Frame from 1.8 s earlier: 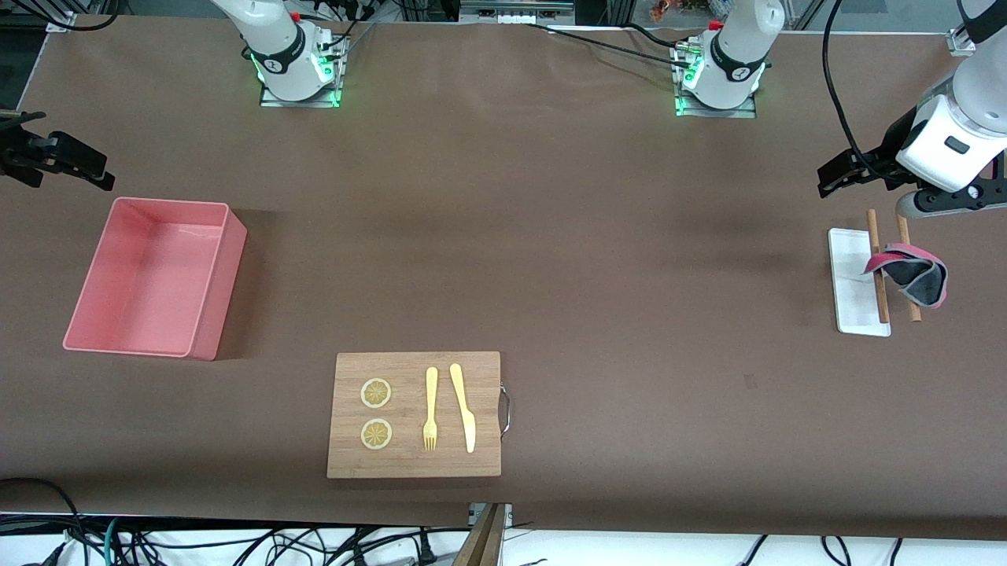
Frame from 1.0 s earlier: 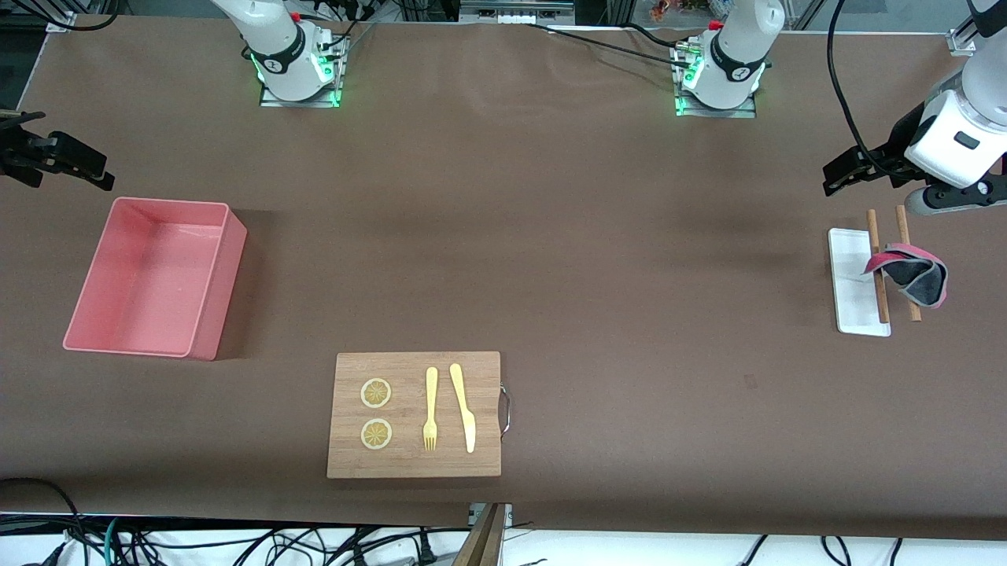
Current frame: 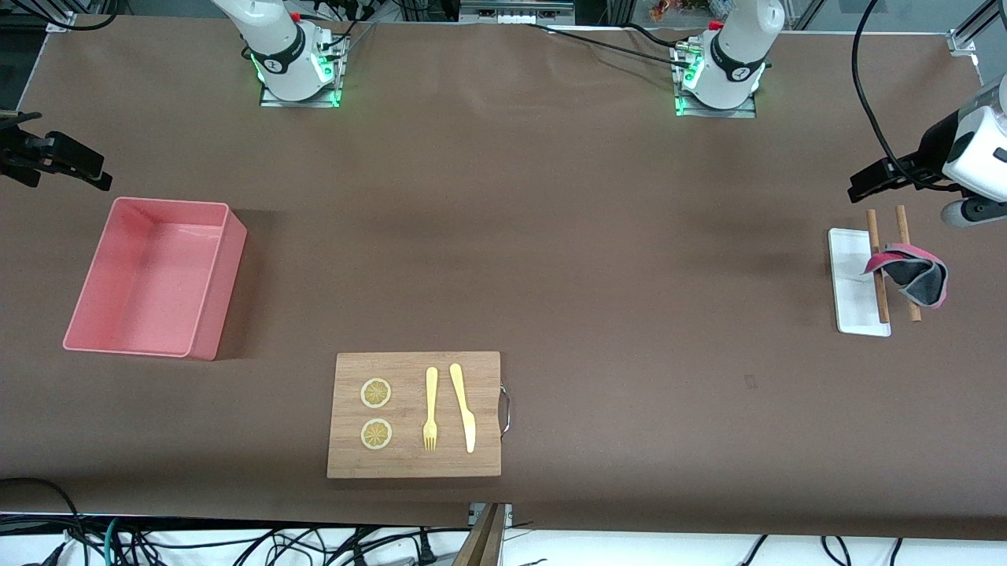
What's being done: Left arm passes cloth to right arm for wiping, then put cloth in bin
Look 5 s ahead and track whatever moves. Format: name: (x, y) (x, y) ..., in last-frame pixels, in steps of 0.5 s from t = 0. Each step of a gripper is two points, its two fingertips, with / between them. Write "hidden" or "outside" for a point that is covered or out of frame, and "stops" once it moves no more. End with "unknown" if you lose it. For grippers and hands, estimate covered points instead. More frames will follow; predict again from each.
robot's left gripper: (854, 195)/(914, 182) (848, 198)/(908, 187) (852, 228)/(908, 239) (859, 251)/(897, 282) (866, 257)/(895, 294) (880, 256)/(903, 297) (880, 252)/(902, 293) (881, 259)/(895, 285) (885, 267)/(889, 275) (890, 266)/(890, 267) (920, 268)/(921, 269)

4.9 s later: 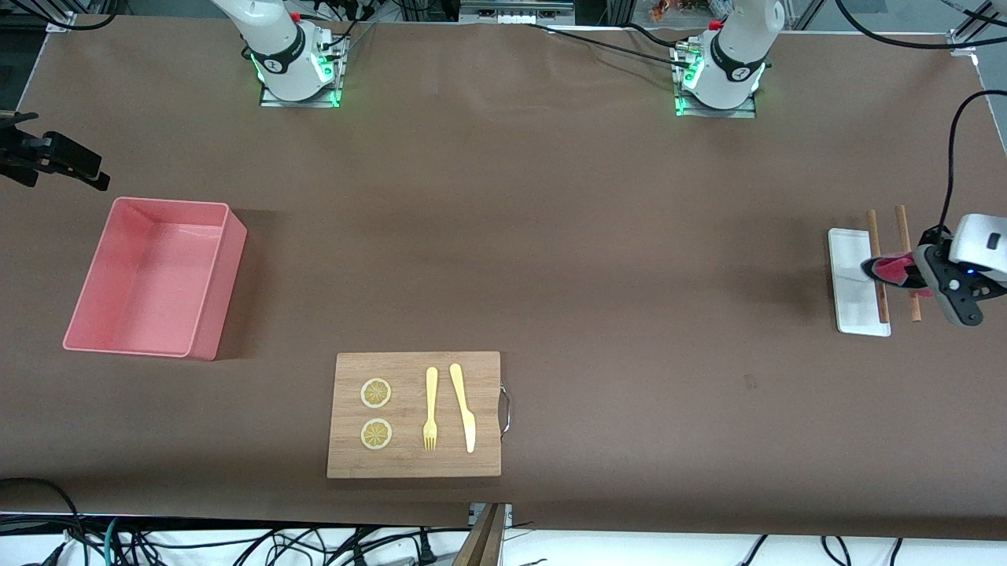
pink and grey cloth: (902, 272) (891, 280) (795, 253) (686, 219) (595, 207) (513, 221) (430, 225) (394, 225) stops
robot's left gripper: (915, 268)/(916, 269) (927, 247)/(927, 248) (830, 215)/(831, 216) (708, 182)/(709, 183) (599, 176)/(600, 176) (497, 181)/(498, 182) (414, 180)/(415, 181) (368, 169)/(370, 170) stops
robot's right gripper: (37, 181)/(103, 185) (37, 181)/(103, 185) (58, 195)/(120, 199) (92, 210)/(149, 217) (170, 211)/(207, 234) (252, 218)/(274, 256) (303, 232)/(316, 278) (331, 238)/(343, 284) (352, 232)/(365, 277) (363, 229)/(376, 274) (382, 226)/(399, 270)

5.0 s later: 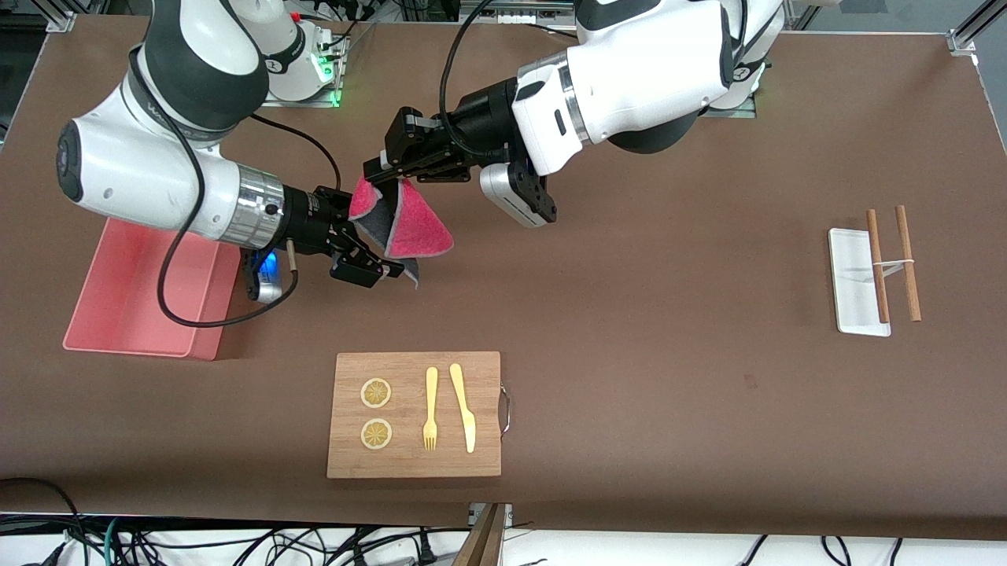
pink and grey cloth: (401, 222) (400, 220) (403, 218) (402, 220) (401, 222) (406, 224) (417, 244) (423, 257) (452, 247) (453, 257) (448, 266)
robot's left gripper: (366, 172)/(367, 173) (366, 173)/(367, 173) (366, 173)/(367, 173) (366, 173)/(367, 174) (366, 174)/(367, 174) (361, 173)/(375, 181) (359, 165)/(404, 192) (394, 190)/(438, 216) (479, 239)/(515, 256) (638, 190)/(672, 207) (756, 149)/(813, 151)
robot's right gripper: (382, 226)/(399, 270) (375, 215)/(396, 258) (378, 192)/(406, 232) (385, 187)/(409, 217) (397, 202)/(398, 203) (396, 203)/(397, 204) (395, 207)/(396, 208) (398, 217)/(399, 218) (433, 220)/(434, 221) (447, 229)/(447, 229) (412, 247)/(413, 248)

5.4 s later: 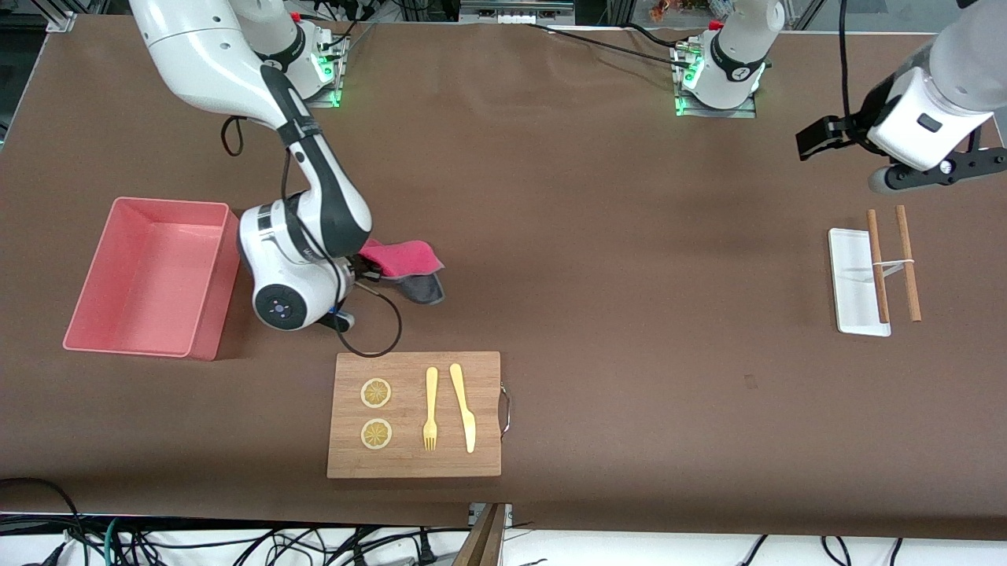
pink and grey cloth: (404, 269) (334, 275) (339, 275) (384, 275) (440, 271) (461, 268) (424, 270) (368, 275) (315, 275) (225, 259) (178, 256)
robot's left gripper: (803, 153)/(868, 141) (808, 181)/(867, 168) (817, 179)/(877, 169) (821, 182)/(883, 174) (842, 186)/(903, 176) (845, 186)/(907, 177) (867, 184)/(931, 174) (846, 200)/(909, 192) (866, 201)/(931, 200) stops
robot's right gripper: (361, 252)/(361, 253) (294, 256)/(295, 256) (300, 259)/(301, 259) (355, 259)/(356, 260) (430, 250)/(431, 251) (444, 248)/(444, 248) (386, 263)/(387, 263) (316, 267)/(317, 267) (281, 263)/(282, 263) (186, 240)/(187, 240) (108, 228)/(109, 228)

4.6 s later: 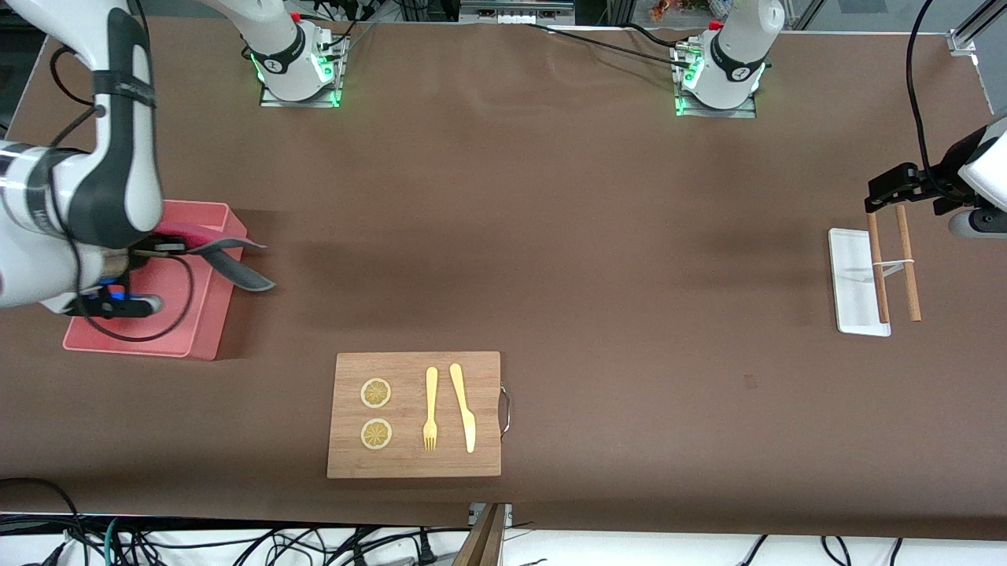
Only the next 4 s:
pink and grey cloth: (212, 256) (173, 256) (153, 261) (166, 271) (180, 274) (190, 272) stops
robot's right gripper: (173, 238)/(174, 238) (104, 230)/(105, 230) (96, 248)/(97, 248) (116, 263)/(117, 263) (115, 274)/(138, 271) (95, 259)/(146, 255) (106, 212)/(164, 214) (92, 176)/(156, 175) (69, 158)/(135, 157)

